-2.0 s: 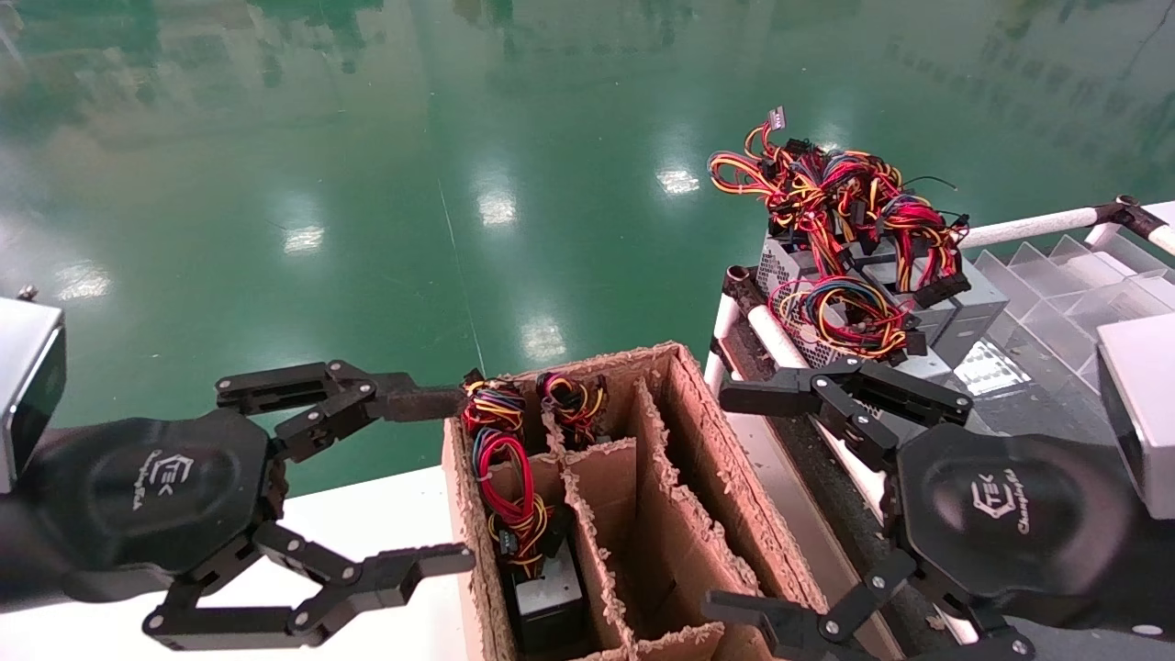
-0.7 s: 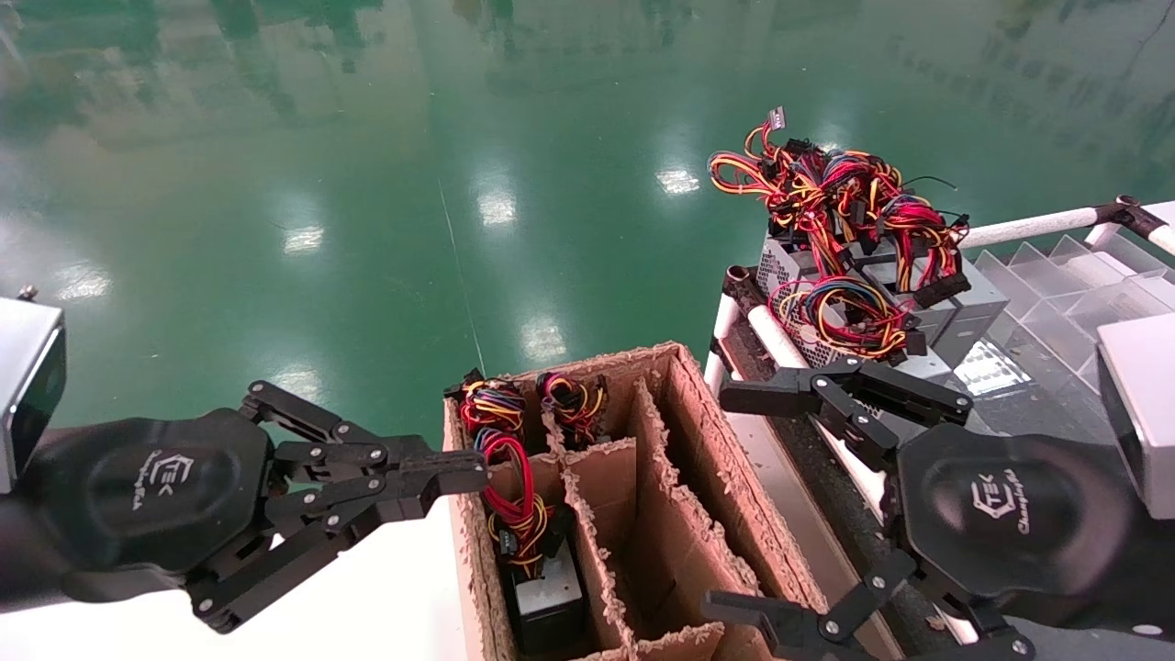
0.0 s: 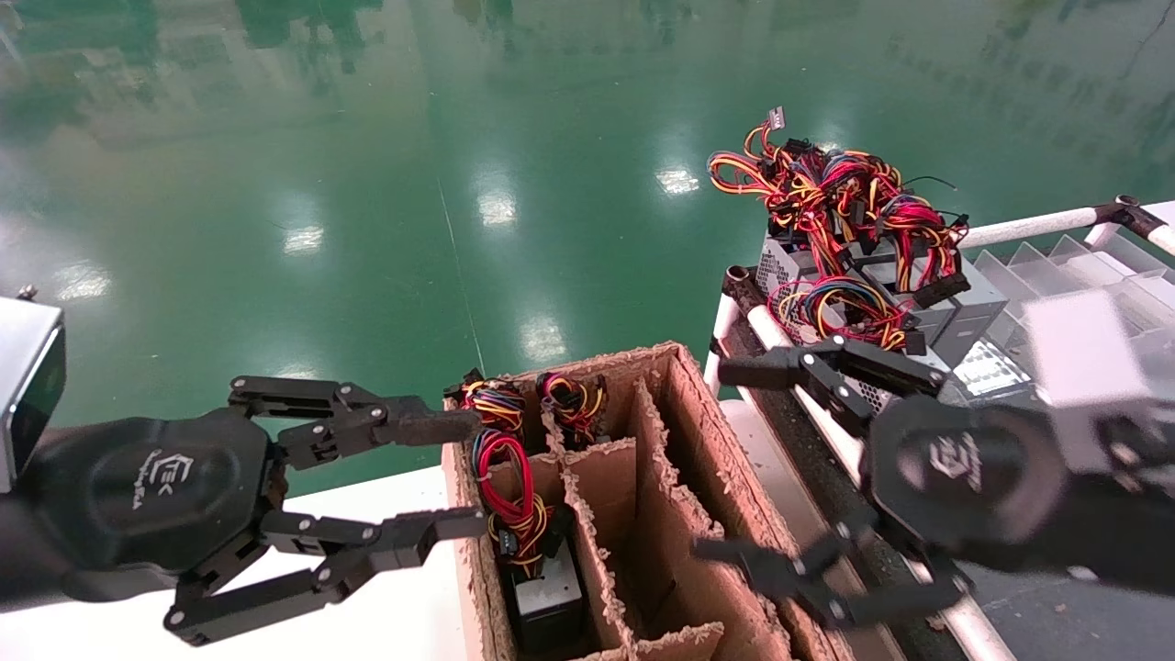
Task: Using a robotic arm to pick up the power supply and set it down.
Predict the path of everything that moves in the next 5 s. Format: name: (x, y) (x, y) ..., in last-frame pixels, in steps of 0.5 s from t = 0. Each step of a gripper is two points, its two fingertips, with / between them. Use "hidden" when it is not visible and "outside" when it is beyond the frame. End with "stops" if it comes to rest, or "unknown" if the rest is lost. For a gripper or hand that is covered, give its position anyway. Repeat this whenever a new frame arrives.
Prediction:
grey power supply with coloured cables: (536, 567) (536, 567) (536, 567) (536, 567) (536, 567) (537, 568) (539, 557) (546, 508) (643, 391) (799, 227) (955, 64)
robot's left gripper: (485, 502)/(484, 447) (469, 549)/(470, 410) (449, 582)/(454, 390) stops
robot's right gripper: (699, 541)/(717, 407) (680, 493)/(707, 391) (559, 498)/(594, 418) (494, 501)/(532, 432) (475, 501)/(511, 440) (474, 500)/(497, 461) (484, 488)/(492, 475) (499, 426)/(502, 420) (584, 249)/(587, 244) outside outside

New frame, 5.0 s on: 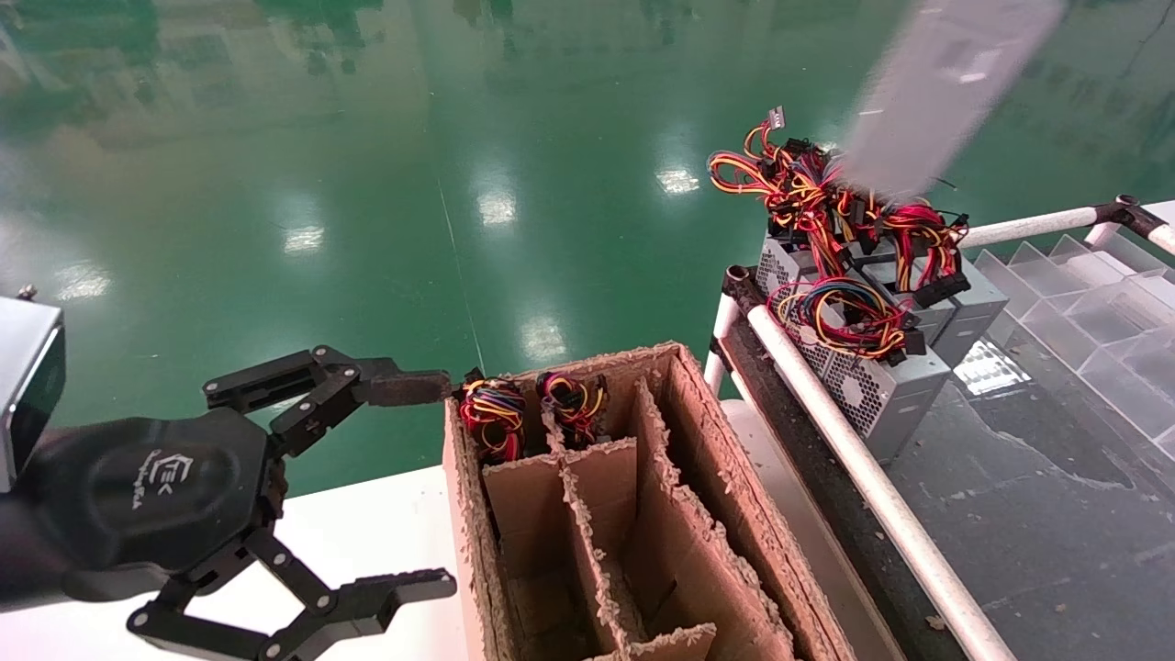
grey power supply with coloured cables: (955, 64) (1005, 191) (1056, 317) (1025, 369) (971, 347) (951, 337) stops
robot's right gripper: outside outside outside (1089, 223)/(1093, 221) (997, 209)/(1001, 207) (953, 206)/(957, 204) (944, 226)/(952, 221) (961, 232)/(986, 216) (984, 158)/(1032, 115) (946, 179)/(994, 114) (877, 258)/(915, 178)

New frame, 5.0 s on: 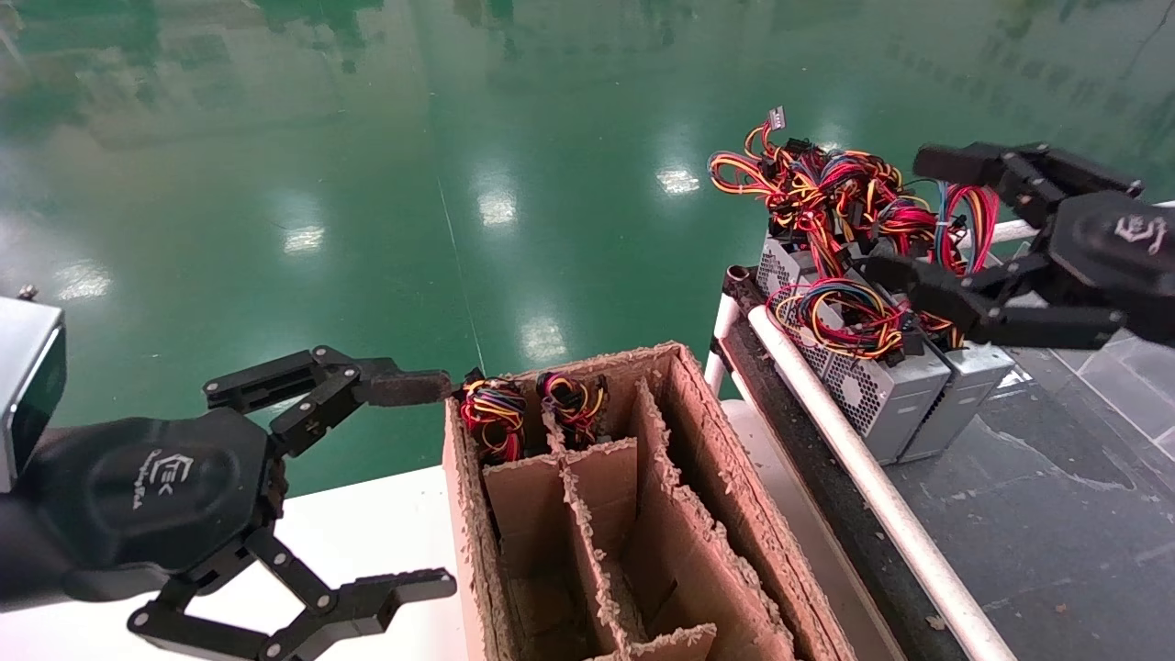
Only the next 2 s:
robot's right gripper: (877, 258)/(915, 178) (805, 367)/(831, 265) (731, 533)/(744, 388) (700, 632)/(709, 454) (706, 609)/(716, 440)

